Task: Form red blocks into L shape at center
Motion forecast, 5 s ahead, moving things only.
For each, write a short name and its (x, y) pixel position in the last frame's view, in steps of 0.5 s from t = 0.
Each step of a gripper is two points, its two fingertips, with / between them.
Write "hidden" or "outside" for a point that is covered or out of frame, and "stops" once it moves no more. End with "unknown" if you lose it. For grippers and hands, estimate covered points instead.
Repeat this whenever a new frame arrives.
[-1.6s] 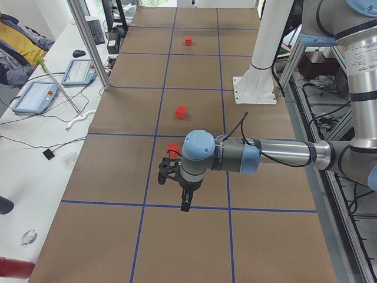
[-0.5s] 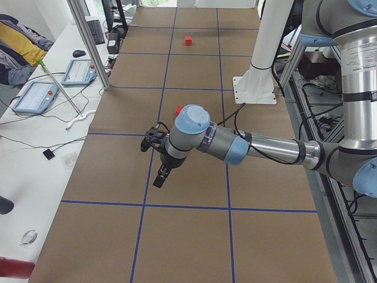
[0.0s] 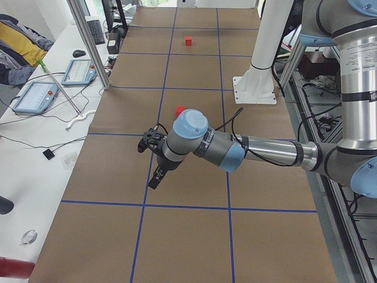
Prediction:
red cube: (188, 41) (188, 41) (188, 41) (188, 41) (187, 40) (186, 40) (183, 50) (182, 62) (187, 73) (192, 84) (193, 87)
robot's right gripper: (184, 4)/(180, 1) (184, 19)/(181, 16) (186, 35)/(184, 30) (188, 41)/(187, 36) (189, 43)/(188, 38) (187, 43)/(186, 40) (179, 45)/(179, 42) (182, 67)/(184, 63) (190, 82)/(191, 77) (192, 88)/(193, 83) (191, 89)/(193, 81)

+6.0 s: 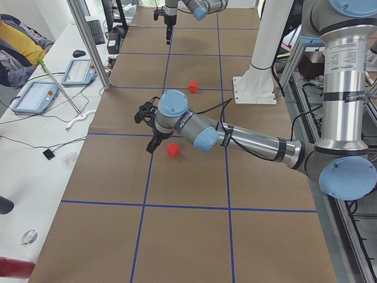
red cube: hidden hidden hidden hidden (181, 112) (181, 110) (179, 98) (175, 84) (177, 83) (180, 83) (182, 84)
robot's left gripper: (153, 148)/(164, 132) (160, 126)/(169, 113) (169, 111)/(175, 100) (174, 111)/(178, 101) (178, 116)/(182, 106) (180, 114)/(182, 108) (180, 101)/(181, 96) (175, 87)/(176, 81) (175, 84)/(177, 79) (181, 86)/(182, 81) (182, 87)/(183, 82)
robot's right gripper: (168, 43)/(169, 37) (169, 18)/(167, 12) (179, 12)/(177, 6) stops

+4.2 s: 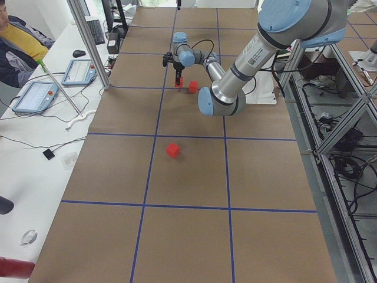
red cube: (178, 83) (181, 84) (183, 85) (185, 86) (187, 86) (188, 87) (189, 87) (189, 87) (189, 87) (189, 87) hidden
robot's left gripper: (178, 85)/(179, 80) (181, 86)/(182, 82) (183, 87)/(184, 82) (184, 88)/(186, 83) (186, 88)/(187, 84) (187, 89)/(188, 84) (188, 90)/(189, 85) (189, 90)/(190, 85) (189, 90)/(190, 85) (189, 90)/(190, 83) (191, 85)/(193, 76)

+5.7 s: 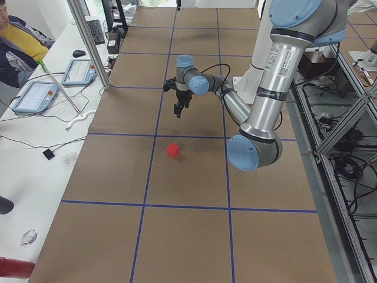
red cube: (173, 150) (173, 150) (173, 150) (173, 147) (173, 140) (172, 132) (168, 116) (170, 107) (172, 97) (177, 94) (183, 91)
robot's left gripper: (179, 116)/(187, 107) (169, 142)/(180, 133) (166, 152)/(177, 142) (167, 154)/(177, 144) (175, 150)/(180, 144) (170, 135)/(176, 129) (162, 114)/(169, 109) (162, 105)/(170, 101) (168, 99)/(176, 97) (176, 94)/(184, 94) (179, 91)/(187, 91)

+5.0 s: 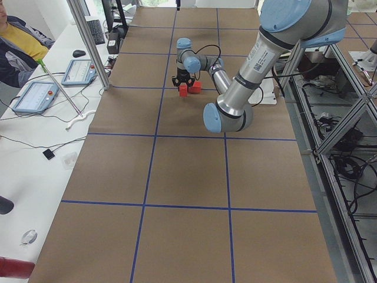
robot's left gripper: (179, 91)/(187, 91) (182, 91)/(190, 91) (184, 91)/(192, 91) (185, 91)/(192, 91) (186, 91)/(193, 91) (187, 92)/(194, 92) (187, 92)/(194, 92) (186, 92)/(194, 92) (181, 87)/(194, 87) (167, 96)/(181, 95) (160, 129)/(170, 119)

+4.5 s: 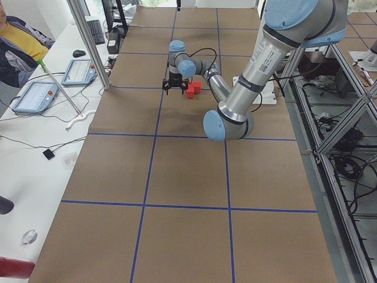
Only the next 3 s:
robot's left gripper: (168, 94)/(182, 94) (160, 127)/(171, 118) (152, 173)/(157, 156) (155, 187)/(161, 169) (161, 198)/(167, 178) stops
robot's right gripper: (179, 12)/(178, 6) (180, 13)/(179, 7) (180, 12)/(179, 6) (180, 4)/outside (185, 4)/outside (188, 5)/outside (189, 6)/(189, 0)

